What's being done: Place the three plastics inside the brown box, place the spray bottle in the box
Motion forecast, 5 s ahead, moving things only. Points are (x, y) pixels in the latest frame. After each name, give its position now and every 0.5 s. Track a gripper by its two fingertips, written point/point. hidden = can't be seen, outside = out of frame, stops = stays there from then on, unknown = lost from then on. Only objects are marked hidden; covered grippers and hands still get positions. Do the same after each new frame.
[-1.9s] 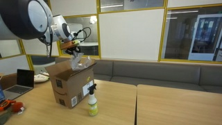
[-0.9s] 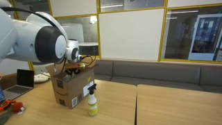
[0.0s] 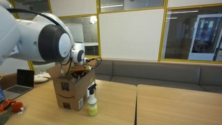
clear plastic air pillow: (77, 81) (81, 77) (81, 79) stops
gripper: (81, 81)/(78, 81) (91, 69)/(84, 70) (97, 60)/(87, 62) (105, 63)/(94, 67) (105, 77)/(92, 79) (104, 88)/(92, 87) (103, 87)/(92, 85) (98, 85)/(87, 82) (98, 88)/(87, 85) (100, 91)/(89, 87) (100, 90)/(90, 86)

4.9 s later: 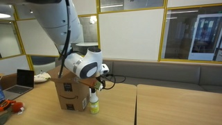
white spray bottle with yellow label: (94, 99) (94, 99) (95, 98) (95, 98) (95, 98) (96, 98) (98, 98) stops
gripper: (100, 90)/(90, 86) (101, 88)/(91, 85) (101, 88)/(91, 85) (100, 91)/(90, 87) (99, 93)/(90, 89) (101, 93)/(91, 90) (102, 94)/(93, 91) (103, 93)/(93, 90) (103, 90)/(93, 87) (103, 91)/(94, 89) (102, 92)/(98, 91)

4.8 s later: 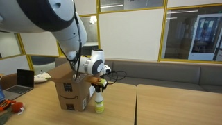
white spray bottle with yellow label: (99, 99) (100, 100) (101, 101) (104, 97) (107, 89) (109, 78) (107, 69) (102, 62) (99, 58) (93, 55) (88, 51)
gripper: (103, 92)/(96, 90) (101, 92)/(100, 92) (103, 93)/(101, 92) (105, 90)/(103, 90) (106, 81)/(105, 81) (109, 69)/(108, 69) (106, 60)/(105, 60) (100, 53)/(99, 54) (97, 49)/(96, 50) (90, 47)/(89, 47) (84, 42)/(83, 43)

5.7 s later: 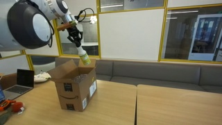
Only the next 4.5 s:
clear plastic air pillow: (81, 80) (81, 80) (79, 82) hidden (79, 84) stops
white spray bottle with yellow label: (83, 53) (83, 60) (83, 68) hidden hidden hidden hidden hidden hidden hidden
gripper: (82, 45)/(81, 45) (83, 51)/(82, 51) (83, 59)/(82, 59) (82, 64)/(78, 64) (90, 61)/(80, 63) (102, 52)/(91, 55) (106, 53)/(93, 57) (102, 65)/(87, 65) (95, 84)/(75, 82) (95, 84)/(75, 83)

